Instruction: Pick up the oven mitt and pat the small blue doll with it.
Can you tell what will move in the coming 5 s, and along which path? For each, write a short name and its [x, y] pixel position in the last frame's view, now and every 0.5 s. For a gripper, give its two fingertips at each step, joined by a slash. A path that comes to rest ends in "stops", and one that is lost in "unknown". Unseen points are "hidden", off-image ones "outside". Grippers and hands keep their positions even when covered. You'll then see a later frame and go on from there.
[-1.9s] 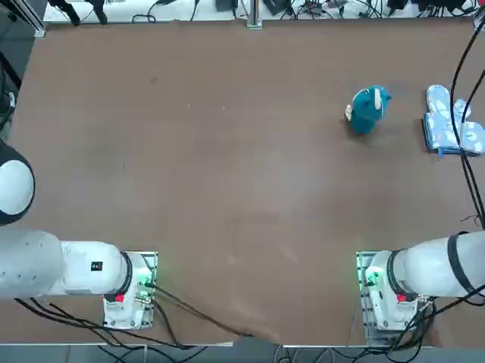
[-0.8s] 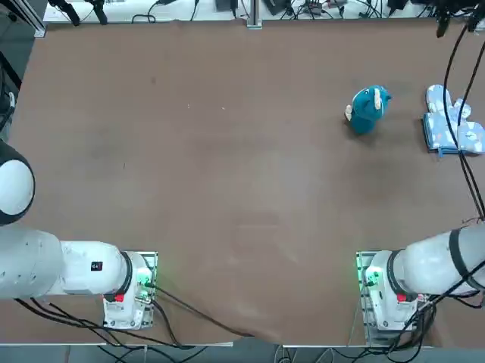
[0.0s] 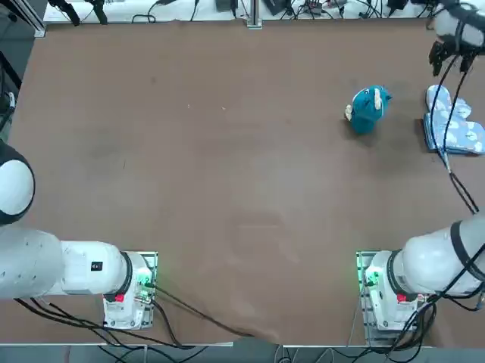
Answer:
right gripper: [436, 75]/[463, 72] [433, 96]/[458, 92] [429, 110]/[453, 107] [426, 118]/[450, 116] [424, 126]/[447, 124] [424, 129]/[446, 127] [425, 131]/[444, 129] [428, 131]/[441, 130] [431, 132]/[437, 131] [434, 126]/[439, 125] [438, 119]/[443, 118]

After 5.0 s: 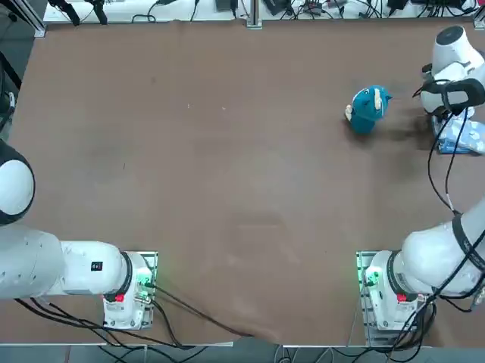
blue cloud-patterned oven mitt: [458, 129] [452, 119] [445, 101] [434, 82] [434, 73] [418, 74] [404, 72] [404, 70] [405, 68] [405, 68] [403, 72]
right gripper: [438, 119]/[443, 118] [444, 104]/[449, 104] [450, 82]/[454, 83] [451, 63]/[455, 64] [445, 54]/[448, 55] [430, 54]/[433, 55] [416, 51]/[419, 53] [416, 49]/[419, 50] [416, 46]/[419, 48] [415, 45]/[418, 47] [413, 48]/[416, 50]

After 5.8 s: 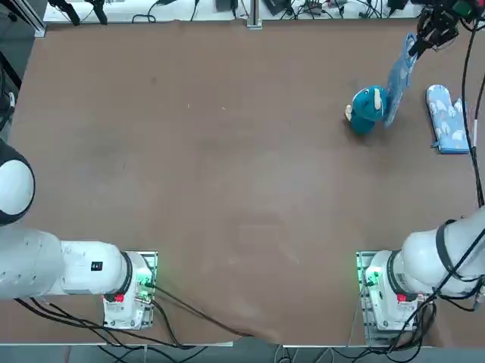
blue cloud-patterned oven mitt: [399, 79] [403, 75] [406, 70] [406, 85] [399, 84] [399, 71] [405, 60] [421, 62] [444, 72] [464, 82] [482, 99]
right gripper: [409, 53]/[412, 55] [415, 50]/[418, 52] [420, 46]/[423, 48] [415, 58]/[418, 61] [410, 58]/[413, 60] [408, 46]/[411, 48] [416, 36]/[419, 38] [433, 39]/[436, 41] [457, 48]/[461, 50] [475, 55]/[479, 57] outside

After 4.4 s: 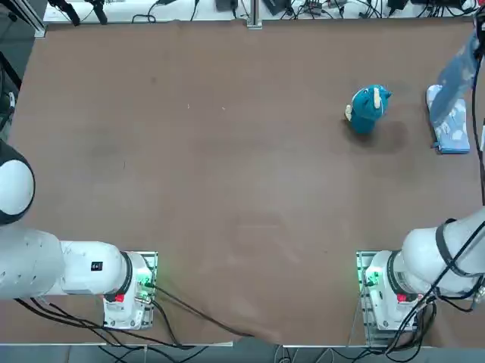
blue cloud-patterned oven mitt: [456, 78] [481, 95] [483, 111] [477, 111] [468, 116] [462, 125] [456, 130] [450, 132] stops
right gripper: [475, 55]/[479, 57] outside outside outside [465, 93]/[469, 95] [454, 107]/[460, 108] [442, 110]/[458, 108] [425, 101]/[446, 99] [429, 60]/[451, 61] [436, 20]/[459, 22] outside

